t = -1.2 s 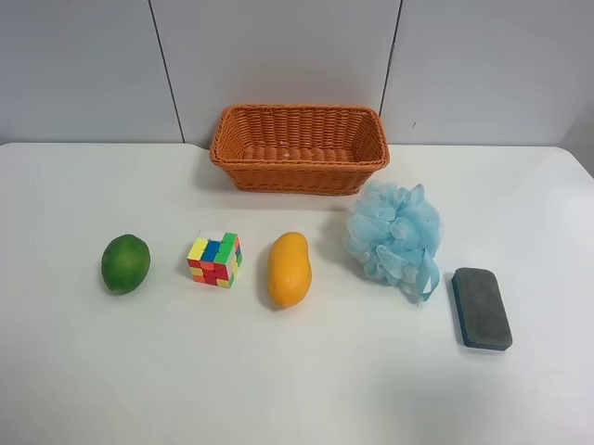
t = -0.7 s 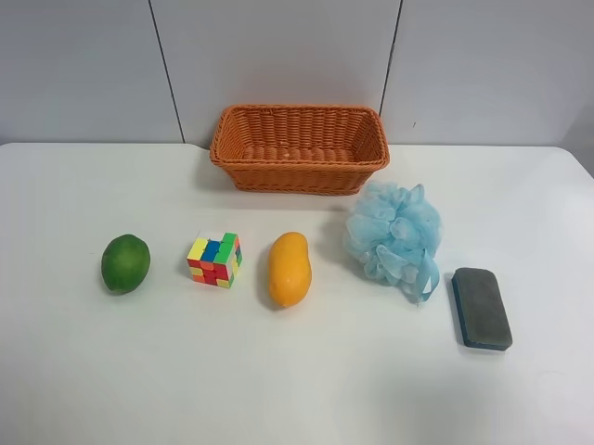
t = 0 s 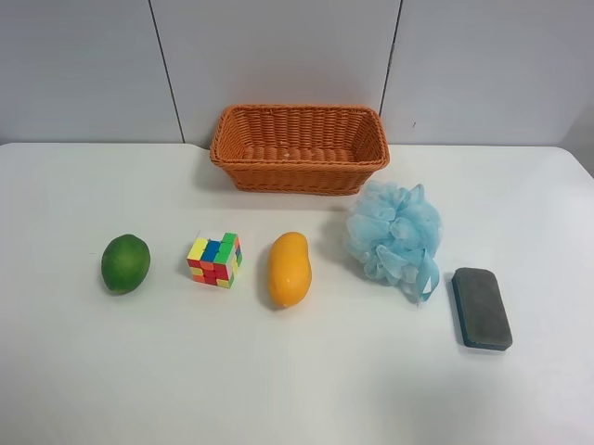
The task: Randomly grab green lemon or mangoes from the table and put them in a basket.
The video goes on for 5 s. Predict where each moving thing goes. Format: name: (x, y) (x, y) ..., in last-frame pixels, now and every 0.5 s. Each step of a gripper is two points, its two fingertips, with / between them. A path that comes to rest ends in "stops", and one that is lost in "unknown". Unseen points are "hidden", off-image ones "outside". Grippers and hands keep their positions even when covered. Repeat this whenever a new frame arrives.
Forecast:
yellow mango: (290, 269) (290, 269) (290, 269) (290, 269) (290, 269) (290, 269) (290, 269) (291, 267) (306, 200) (326, 110) (325, 112)
black robot gripper: outside outside (133, 208)/(128, 208) (267, 233)/(262, 232) (316, 255)/(282, 250) (325, 273)/(257, 264) (321, 279)/(262, 273) (315, 276)/(267, 270) (330, 207)/(282, 202) (348, 116)/(305, 112) (342, 123)/(308, 118)

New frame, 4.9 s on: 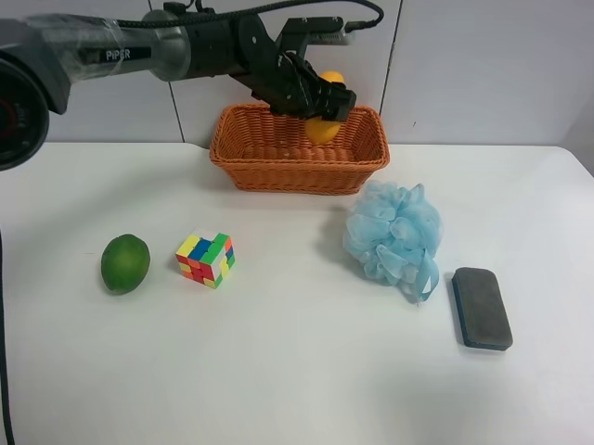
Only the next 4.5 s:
yellow mango: (326, 108) (322, 127) (317, 146) stops
black robot gripper: (343, 118)/(309, 113) (341, 130)/(305, 125) (343, 128)/(298, 121) outside outside outside outside outside outside outside

